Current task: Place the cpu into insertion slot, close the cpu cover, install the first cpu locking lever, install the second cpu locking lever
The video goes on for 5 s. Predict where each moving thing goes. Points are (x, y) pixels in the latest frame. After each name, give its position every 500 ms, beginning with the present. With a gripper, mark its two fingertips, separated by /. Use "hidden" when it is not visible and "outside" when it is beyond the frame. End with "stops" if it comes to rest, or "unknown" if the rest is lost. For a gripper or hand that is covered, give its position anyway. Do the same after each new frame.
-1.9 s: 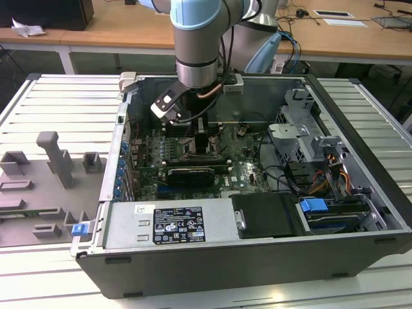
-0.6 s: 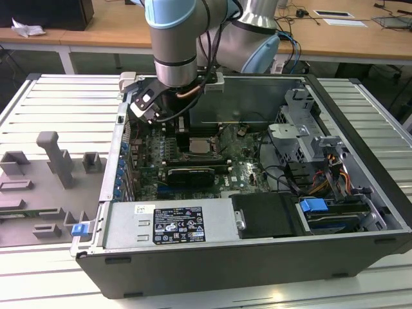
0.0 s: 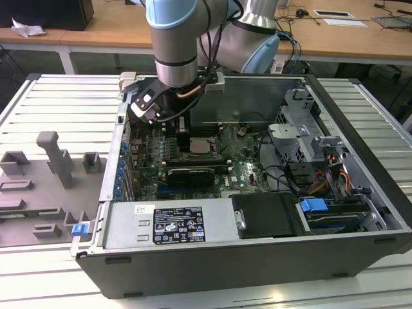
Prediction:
square silver CPU: (183, 145) (191, 145) (196, 146) (199, 147) stops
gripper: (187, 153)/(186, 138) (194, 153)/(192, 138) (197, 154)/(195, 139) (199, 157)/(198, 141) (200, 157)/(198, 142) (200, 156)/(198, 143) (200, 156)/(198, 143) (200, 156)/(198, 143) (200, 156)/(198, 142) (200, 154)/(198, 140) (200, 150)/(198, 143)

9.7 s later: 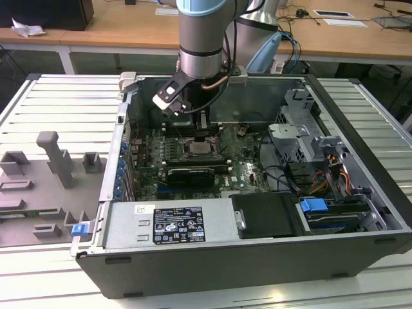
gripper: (200, 143)/(200, 143) (200, 142)/(200, 142) (200, 142)/(200, 142) (200, 141)/(200, 141) (200, 141)/(200, 140) (200, 140)/(200, 140) (200, 140)/(200, 139) (200, 139)/(200, 139) (200, 138)/(200, 138) (201, 136)/(200, 136) (201, 134)/(201, 134)

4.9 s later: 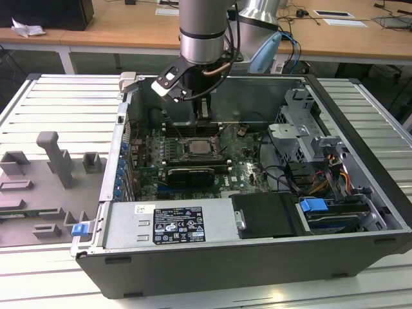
gripper: (201, 134)/(201, 134) (202, 134)/(202, 134) (202, 133)/(202, 133) (203, 133)/(203, 133) (204, 133)/(204, 133) (205, 133)/(204, 133) (205, 133)/(205, 132) (206, 133)/(206, 132) (206, 131)/(206, 131) (209, 130)/(209, 130) (210, 129)/(210, 129)

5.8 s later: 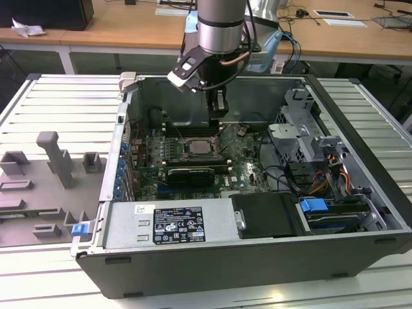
gripper: (214, 128)/(214, 128) (224, 128)/(224, 128) (228, 128)/(228, 128) (229, 128)/(229, 128) (235, 129)/(235, 129) (238, 129)/(238, 129) (240, 129)/(240, 129) (241, 132)/(241, 132) (241, 135)/(241, 134) stops

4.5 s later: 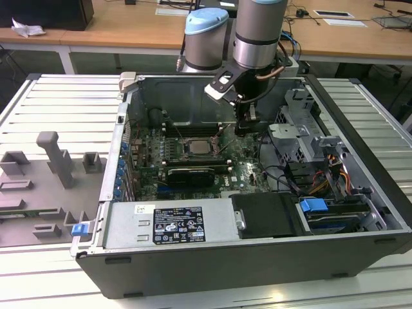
metal CPU socket cover: (224, 138) (223, 138) (222, 138) (222, 138) (221, 138) (219, 137) (218, 137) (217, 137) (213, 139) (209, 142) (206, 144)
gripper: (240, 135)/(240, 135) (239, 135)/(239, 135) (239, 135)/(239, 135) (238, 135)/(237, 135) (234, 135)/(234, 135) (233, 135)/(233, 135) (231, 136)/(231, 135) (230, 136)/(230, 135) (228, 136)/(228, 135) (225, 136)/(225, 136) (223, 136)/(223, 136)

